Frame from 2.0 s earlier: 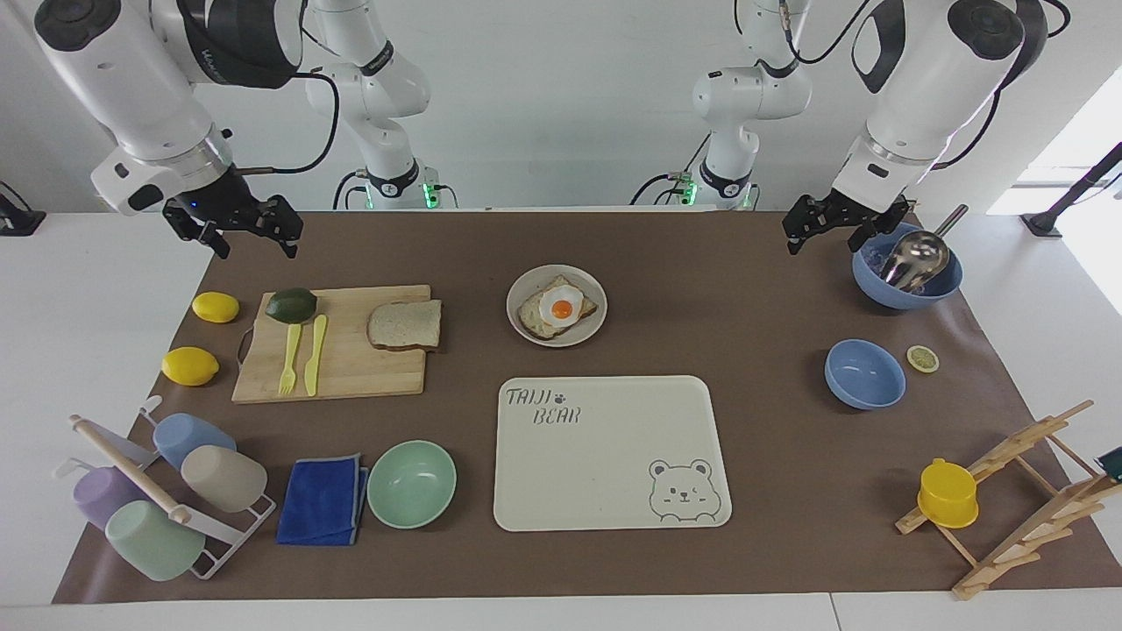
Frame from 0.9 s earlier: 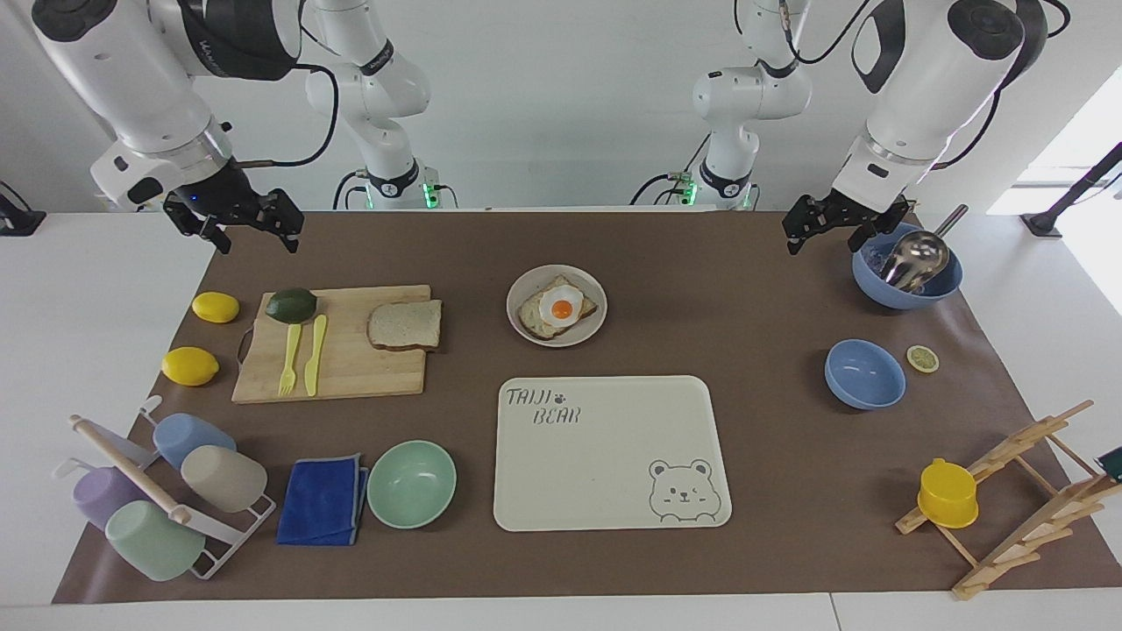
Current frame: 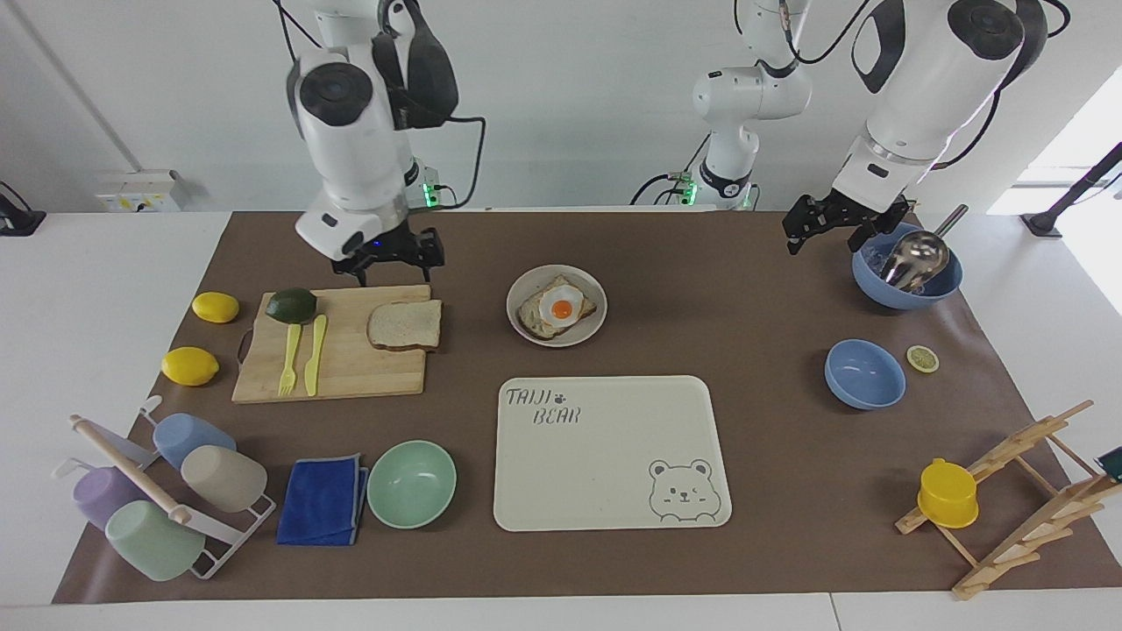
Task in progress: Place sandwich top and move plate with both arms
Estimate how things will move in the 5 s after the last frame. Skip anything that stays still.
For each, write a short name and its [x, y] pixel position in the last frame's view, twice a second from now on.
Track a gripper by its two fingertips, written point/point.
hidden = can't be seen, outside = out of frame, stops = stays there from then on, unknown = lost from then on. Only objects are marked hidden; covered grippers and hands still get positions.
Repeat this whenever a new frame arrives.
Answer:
plain bread slice: [405, 324] [405, 324] [405, 324] [405, 324] [405, 324] [403, 326] [417, 326] [498, 311] [542, 303] stops
robot's right gripper: [367, 283]/[426, 278] [432, 316]/[480, 320] [418, 321]/[461, 325] [413, 315]/[452, 318] [410, 312]/[446, 316] [411, 312]/[440, 315] [429, 310]/[435, 311] [524, 280]/[529, 280] [549, 281]/[553, 282] [555, 284]/[560, 284] [562, 279]/[587, 279]

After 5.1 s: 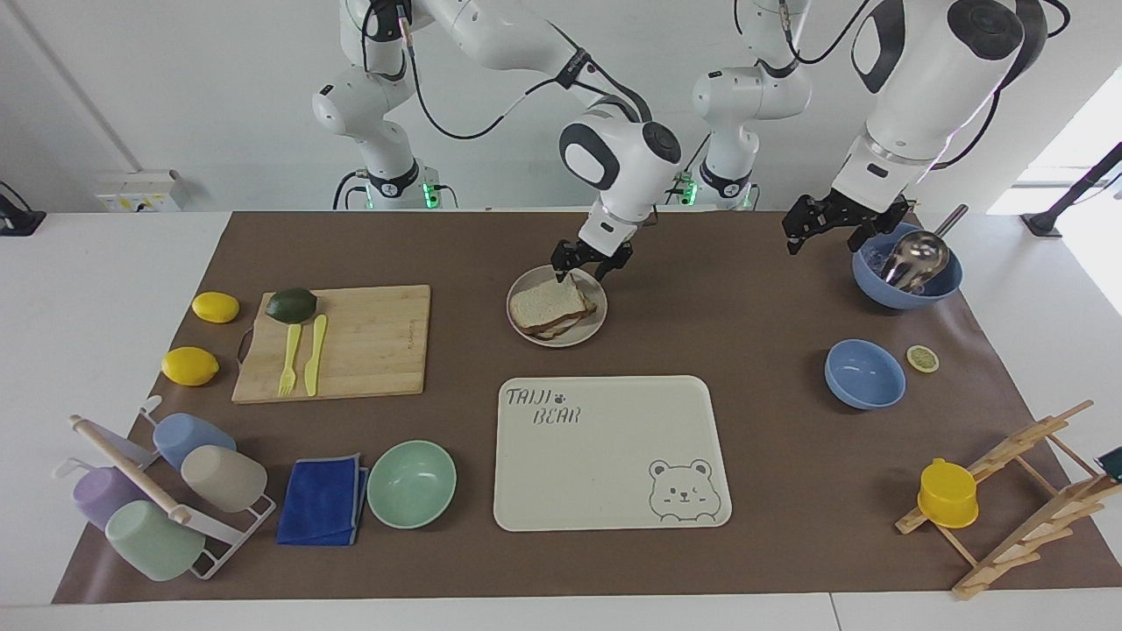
plain bread slice: [549, 303] [549, 303] [549, 303] [549, 303] [549, 303] [549, 303] [550, 303] [552, 304] [578, 324] [608, 381] [619, 436]
round off-white plate: [558, 305] [558, 305] [558, 305] [558, 305] [558, 305] [558, 305] [558, 305] [559, 306] [585, 324] [617, 379] [628, 434]
sandwich base bread slice: [558, 308] [558, 308] [558, 308] [558, 308] [558, 308] [558, 308] [558, 308] [560, 310] [586, 330] [617, 386] [628, 440]
robot's left gripper: [796, 249]/[852, 246] [790, 249]/[845, 246] [706, 252]/[754, 251] [613, 274]/[657, 274] [593, 293]/[633, 292] [592, 300]/[623, 297] [597, 300]/[612, 299] [601, 298]/[602, 298] [619, 307]/[621, 307] [680, 359]/[682, 358] [684, 432]/[686, 432]
robot's right gripper: [560, 280]/[595, 279] [448, 292]/[502, 297] [288, 243]/[348, 249] [276, 243]/[336, 249] [265, 236]/[325, 240] stops

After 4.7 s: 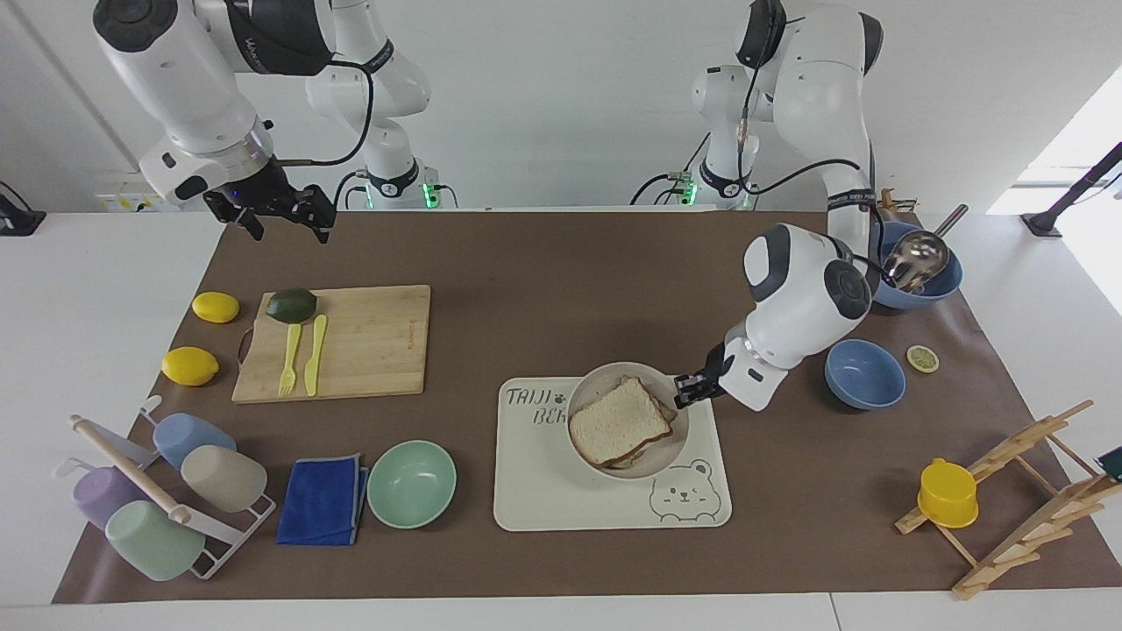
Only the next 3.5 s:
plain bread slice: [619, 422] [619, 449] stops
round off-white plate: [628, 419] [628, 447] stops
sandwich base bread slice: [628, 426] [628, 452] stops
robot's left gripper: [681, 403]/[683, 402] [682, 434]/[684, 434] [680, 434]/[688, 434] [672, 432]/[715, 429] [772, 383]/[820, 377] [811, 273]/[866, 265] [790, 229]/[843, 222] [815, 232]/[869, 225]

